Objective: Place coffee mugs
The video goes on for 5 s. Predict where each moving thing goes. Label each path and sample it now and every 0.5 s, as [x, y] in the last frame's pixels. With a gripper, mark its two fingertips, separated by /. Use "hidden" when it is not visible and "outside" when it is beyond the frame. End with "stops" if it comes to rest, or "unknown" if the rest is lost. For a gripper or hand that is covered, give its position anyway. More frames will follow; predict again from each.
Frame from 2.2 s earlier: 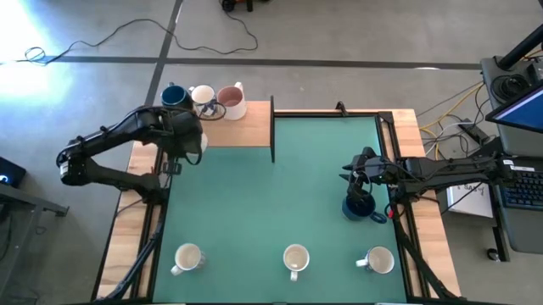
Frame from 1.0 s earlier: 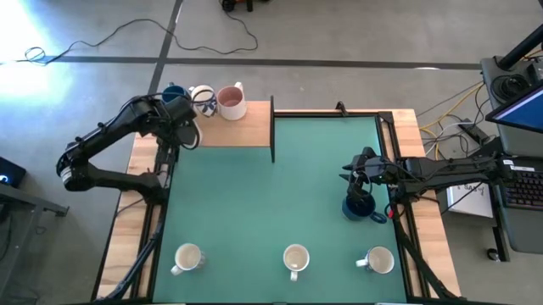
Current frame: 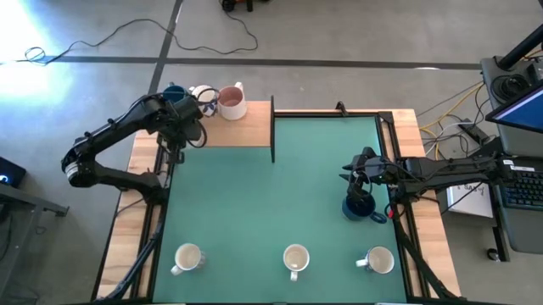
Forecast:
white mug with green interior: [182, 133] [182, 134] [176, 132] [172, 134] [171, 133] stops
robot's left gripper: [183, 142]/[183, 143] [191, 140]/[191, 140] [193, 137]/[194, 137] [185, 139]/[185, 140] [182, 136]/[183, 138] [180, 131]/[182, 133] [178, 128]/[181, 130] [181, 136]/[184, 138] [180, 142]/[183, 145] [178, 138]/[180, 141] [179, 137]/[182, 139]

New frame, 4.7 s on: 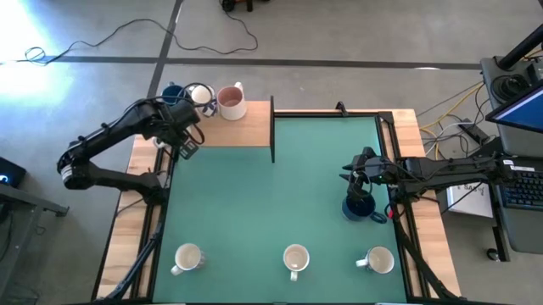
white mug with red checks: [188, 258] [188, 258] [188, 258] [188, 258] [188, 258] [195, 266] [195, 266] [195, 266] [199, 263] [205, 230] [215, 194]
robot's left gripper: [178, 136]/[181, 138] [181, 141]/[183, 144] [198, 172]/[200, 175] [194, 222]/[196, 225] [178, 238]/[183, 243] [180, 240]/[185, 246] [182, 246]/[187, 251] [188, 251]/[193, 256] [194, 252]/[194, 253] [202, 220]/[202, 220] [209, 185]/[209, 185]

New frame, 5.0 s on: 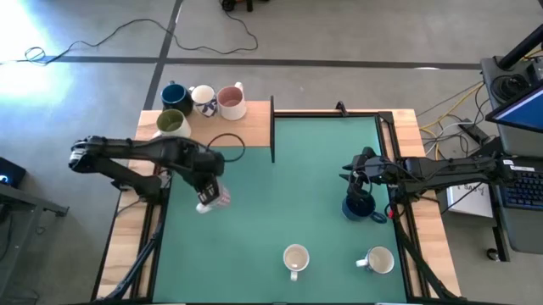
white mug with red checks: [215, 194] [212, 174] [210, 158] [209, 145] [202, 133] [202, 132] [202, 131] [202, 130] [200, 127] stops
robot's left gripper: [209, 185]/[209, 185] [208, 164]/[208, 165] [205, 146]/[205, 147] [203, 135]/[203, 135] [198, 124]/[198, 125] [199, 114]/[199, 115] [200, 115]/[200, 116] [210, 134]/[211, 135] [209, 142]/[210, 143] [206, 140]/[207, 141] [204, 137]/[204, 137]

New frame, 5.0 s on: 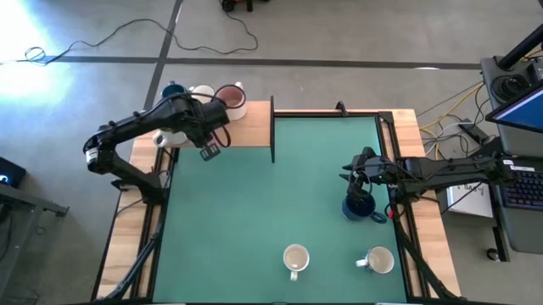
robot's left gripper: [204, 137]/[204, 137] [201, 136]/[202, 136] [213, 134]/[214, 135] [219, 122]/[219, 123] [216, 118]/[217, 119] [220, 121]/[221, 122] [232, 149]/[232, 150] [235, 182]/[236, 183] [242, 203]/[242, 204] [245, 208]/[245, 209] [247, 214]/[247, 215]
robot's right gripper: [338, 174]/[340, 169] [338, 174]/[340, 169] [338, 174]/[340, 169] [338, 174]/[340, 169] [338, 174]/[340, 169] [338, 174]/[340, 169] [338, 174]/[340, 169] [338, 174]/[340, 169] [338, 174]/[340, 169] [336, 174]/[338, 168] [329, 167]/[331, 162]

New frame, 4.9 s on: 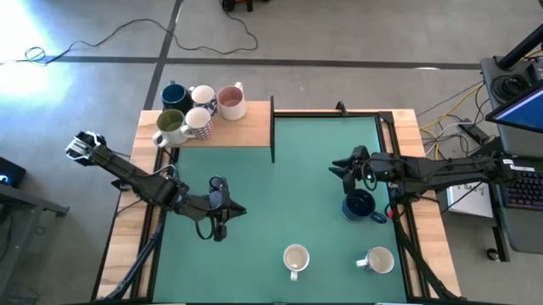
pale pastel mug: [296, 259] [296, 259] [296, 259] [295, 260] [293, 262] [292, 262] [293, 246] [299, 201] [301, 188] [302, 177] [302, 174]
robot's left gripper: [246, 211]/[247, 212] [245, 212]/[245, 213] [244, 207]/[244, 208] [241, 214]/[241, 215] [231, 225]/[231, 226] [231, 224]/[231, 225] [231, 221]/[231, 222] [228, 206]/[228, 207] [227, 197]/[228, 198] [228, 192]/[228, 193] [228, 192]/[228, 193]
robot's right gripper: [330, 167]/[332, 162] [321, 175]/[322, 173] [310, 206]/[311, 205] [309, 251]/[312, 247] [301, 263]/[304, 258] [300, 259]/[301, 257] [295, 240]/[295, 240] [296, 189]/[296, 189] [295, 173]/[295, 173] [294, 169]/[294, 169] [295, 170]/[293, 164]

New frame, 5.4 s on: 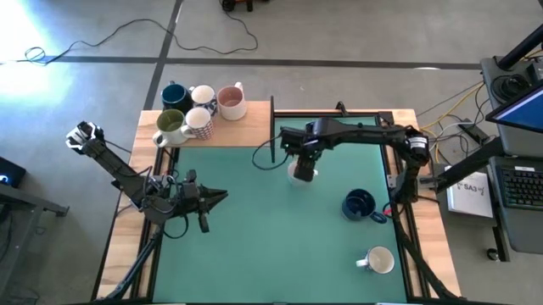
pale pastel mug: [300, 173] [300, 173] [296, 169] [291, 163] [283, 152] [271, 133] [265, 124] [265, 129] [270, 148] [263, 179] [265, 180]
robot's right gripper: [300, 162]/[302, 157] [301, 162]/[304, 158] [301, 167]/[302, 164] [298, 165]/[298, 165] [288, 138]/[288, 138] [281, 121]/[281, 121] [273, 111]/[273, 111] [274, 110]/[274, 110] [275, 136]/[275, 136] [264, 166]/[264, 166] [262, 172]/[262, 172]

